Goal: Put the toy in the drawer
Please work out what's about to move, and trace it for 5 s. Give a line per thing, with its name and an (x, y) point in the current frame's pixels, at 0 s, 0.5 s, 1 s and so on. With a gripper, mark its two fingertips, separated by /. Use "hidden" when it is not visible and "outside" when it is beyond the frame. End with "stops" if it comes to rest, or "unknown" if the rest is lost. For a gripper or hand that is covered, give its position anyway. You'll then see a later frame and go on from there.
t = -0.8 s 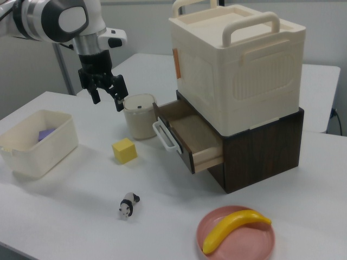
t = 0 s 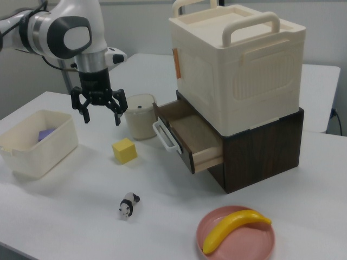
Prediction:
toy panda: (129, 205) (129, 205) (129, 205) (129, 205) (129, 205) (130, 198) (132, 170) (134, 142) (139, 120) (154, 116) (168, 113)
gripper: (118, 124)/(90, 122) (119, 133)/(92, 129) (131, 159)/(106, 153) (133, 187)/(110, 181) (140, 199)/(117, 194) (141, 209)/(125, 207) (142, 198)/(132, 197) (134, 147)/(124, 146) (148, 118)/(139, 115) (173, 105)/(164, 102) (180, 108)/(171, 105)

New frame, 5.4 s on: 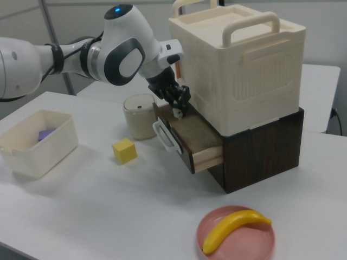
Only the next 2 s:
toy panda: (179, 110) (182, 122) (184, 132) stops
gripper: (186, 109)/(176, 107) (189, 109)/(174, 106) (191, 108)/(172, 104) (161, 120)/(141, 113) (130, 113)/(111, 105)

